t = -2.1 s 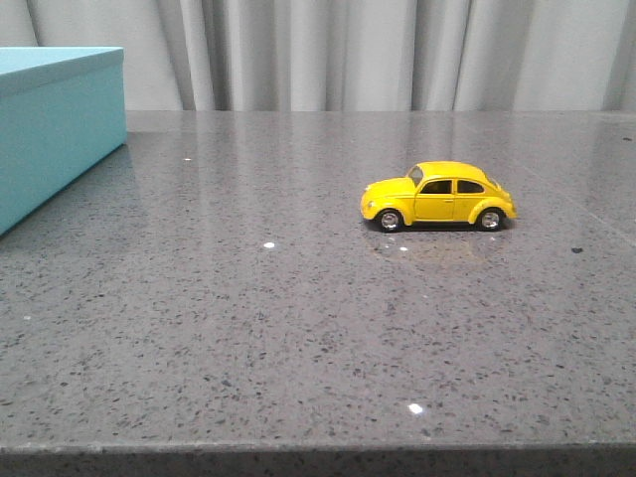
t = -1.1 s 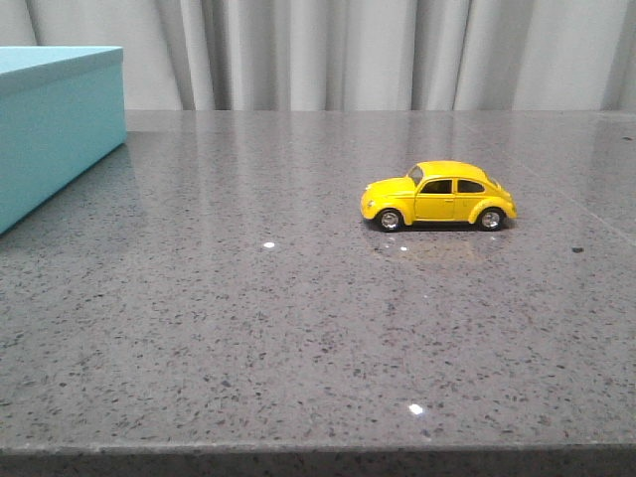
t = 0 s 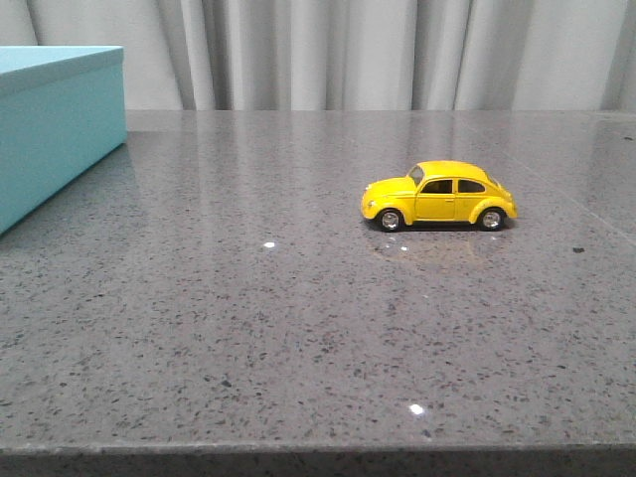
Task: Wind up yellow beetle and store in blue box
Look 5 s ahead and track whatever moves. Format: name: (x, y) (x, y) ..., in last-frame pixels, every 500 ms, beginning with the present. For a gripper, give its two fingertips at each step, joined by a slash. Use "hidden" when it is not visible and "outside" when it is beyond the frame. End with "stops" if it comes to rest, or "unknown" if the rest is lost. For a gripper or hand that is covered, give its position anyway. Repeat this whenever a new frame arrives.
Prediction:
yellow toy beetle car: (438, 197) (438, 197) (437, 197) (435, 196) (433, 196) (464, 195) (517, 194) (508, 191) (272, 180) (139, 174) (137, 174)
robot's right gripper: outside outside (455, 14)/(530, 33) (385, 116)/(455, 132) (391, 157)/(461, 170) (387, 167)/(456, 179) (525, 163)/(603, 162) (566, 68)/outside outside outside outside

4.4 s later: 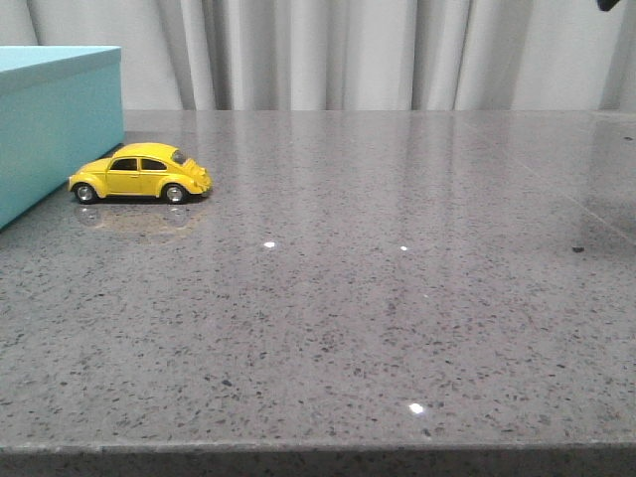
yellow toy beetle car: (140, 174) (137, 174) (137, 174) (137, 174) (137, 174) (135, 176) (159, 82) hidden hidden hidden hidden
robot's left gripper: outside outside (123, 6)/(140, 41) (156, 125)/(164, 159) (163, 161)/(170, 195) (164, 164)/(169, 188) (177, 84)/(187, 104) outside outside outside outside

